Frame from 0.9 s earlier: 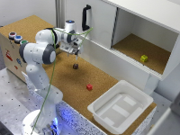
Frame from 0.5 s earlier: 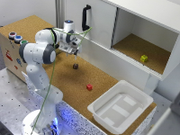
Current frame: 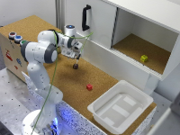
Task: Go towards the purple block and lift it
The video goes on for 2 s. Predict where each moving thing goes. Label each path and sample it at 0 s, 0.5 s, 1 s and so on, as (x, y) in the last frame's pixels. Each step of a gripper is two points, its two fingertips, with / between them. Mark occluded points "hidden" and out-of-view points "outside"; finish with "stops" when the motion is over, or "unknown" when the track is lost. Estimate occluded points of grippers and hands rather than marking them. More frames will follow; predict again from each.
gripper: (78, 58)/(69, 56) (80, 62)/(72, 60) (82, 64)/(74, 61) (79, 64)/(74, 63) (77, 63)/(74, 62)

